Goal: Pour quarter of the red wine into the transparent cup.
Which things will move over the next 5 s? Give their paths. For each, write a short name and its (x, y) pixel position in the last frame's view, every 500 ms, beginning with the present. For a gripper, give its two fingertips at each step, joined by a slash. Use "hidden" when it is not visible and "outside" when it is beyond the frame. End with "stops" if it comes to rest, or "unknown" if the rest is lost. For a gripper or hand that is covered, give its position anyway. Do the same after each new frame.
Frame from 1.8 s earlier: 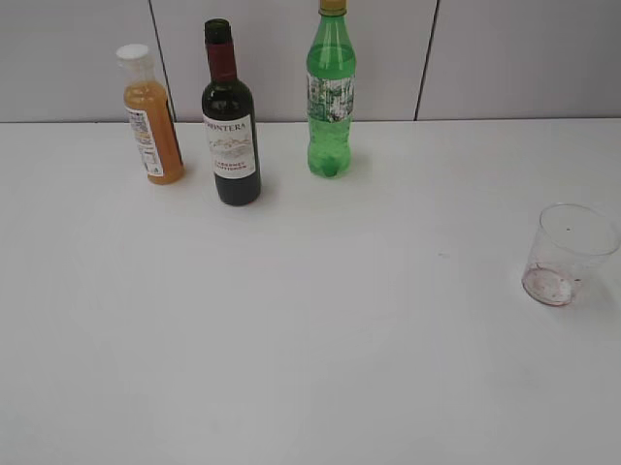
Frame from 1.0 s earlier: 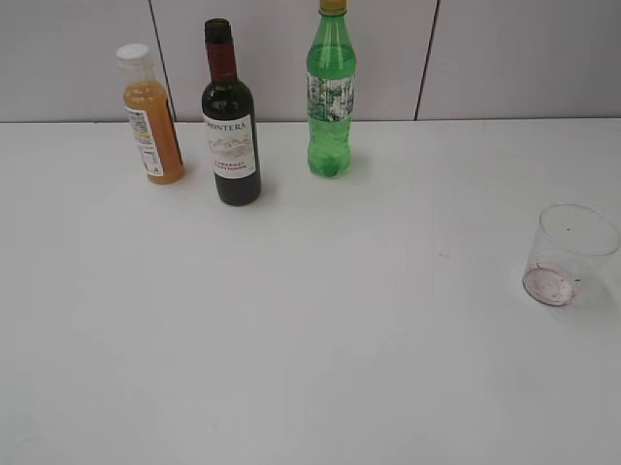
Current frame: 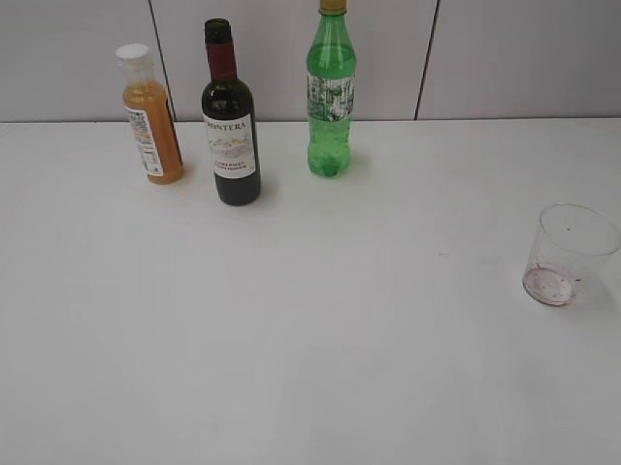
robot's right gripper: outside outside (590, 224)/outside (575, 253)/outside (562, 272)/outside (553, 306)/outside (540, 291)/(604, 285) (530, 309)/(592, 304) (524, 302)/(583, 299) (519, 284)/(577, 281) (514, 280)/(569, 277)

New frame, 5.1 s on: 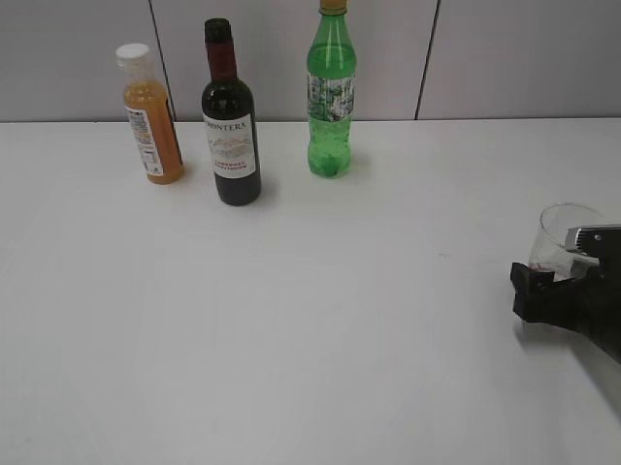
transparent cup: (568, 253) (570, 252) (571, 251) (506, 224) (441, 197) (340, 202) (293, 229) (275, 239) (274, 247) (276, 249) (282, 242)
robot's right gripper: (513, 279)/(567, 276) (514, 278)/(562, 275) (514, 278)/(561, 275) (478, 248)/(520, 235) (391, 238)/(418, 204) (300, 244)/(316, 203) (265, 273)/(277, 232) (253, 279)/(264, 241) (254, 293)/(263, 253) (263, 300)/(271, 256) (294, 296)/(300, 253)

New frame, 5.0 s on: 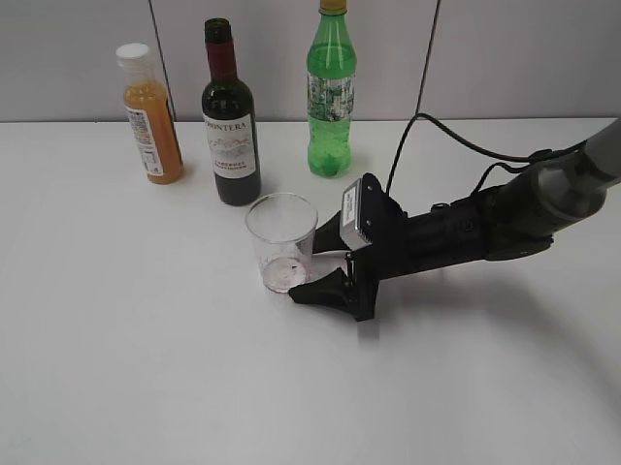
robot's right gripper: (296, 297)/(302, 254) (343, 283)/(350, 240) (399, 179)/(422, 142) (550, 100)/(605, 84) (590, 84)/outside outside outside outside outside stops

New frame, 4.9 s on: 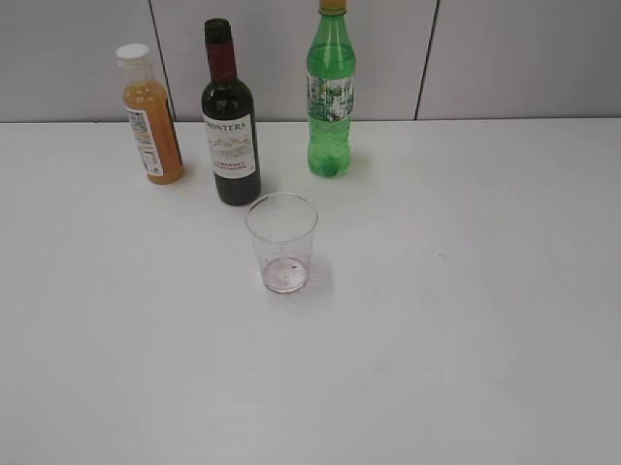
robot's left gripper: outside outside outside outside outside outside outside/(62, 106) (111, 146)/(164, 163) (161, 149)/(209, 168) (181, 138)/(227, 156) (193, 134)/(237, 152)

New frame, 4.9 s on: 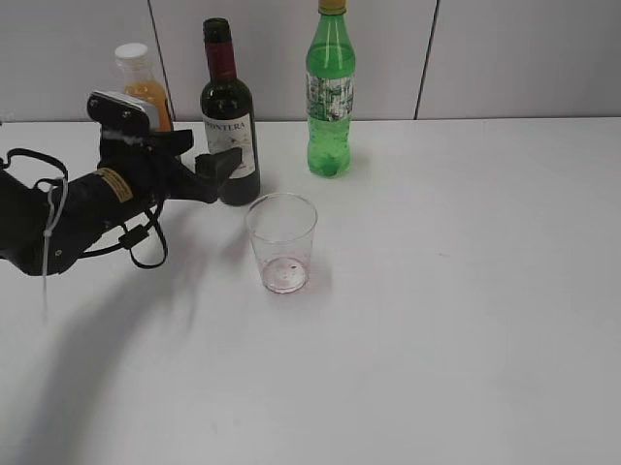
red wine bottle: (230, 120) (230, 120) (230, 120) (230, 120) (230, 120) (229, 119) (226, 121) (213, 116) (177, 108) (149, 130) (156, 166)
robot's left gripper: (191, 135)/(235, 153) (206, 131)/(249, 150) (215, 130)/(257, 147) (227, 131)/(268, 148) (229, 131)/(270, 147) (234, 133)/(266, 146) (232, 136)/(264, 148) (221, 140)/(254, 153) (177, 113)/(216, 127) (133, 141)/(177, 165) (131, 165)/(168, 201)

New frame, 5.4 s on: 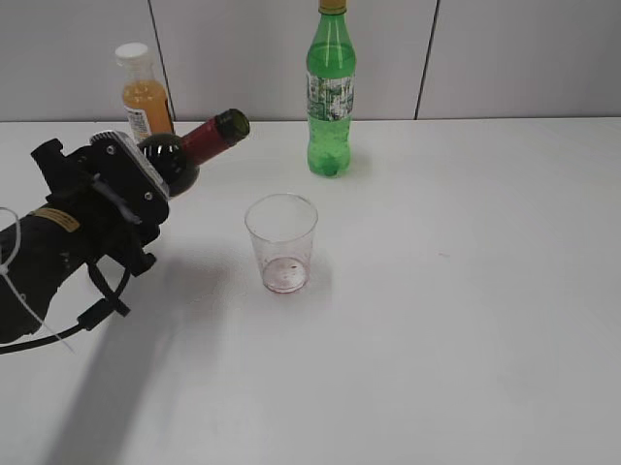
red wine bottle: (151, 173) (148, 175) (146, 174) (144, 172) (142, 172) (141, 172) (140, 171) (140, 171) (145, 170) (147, 153) (142, 128)
robot's left gripper: (118, 158)/(149, 199) (113, 156)/(141, 199) (115, 149)/(137, 194) (115, 142)/(134, 188) (115, 139)/(131, 186) (115, 136)/(127, 183) (115, 133)/(125, 180) (115, 132)/(124, 179) (117, 131)/(126, 178) (122, 136)/(155, 177) (127, 139)/(172, 154)

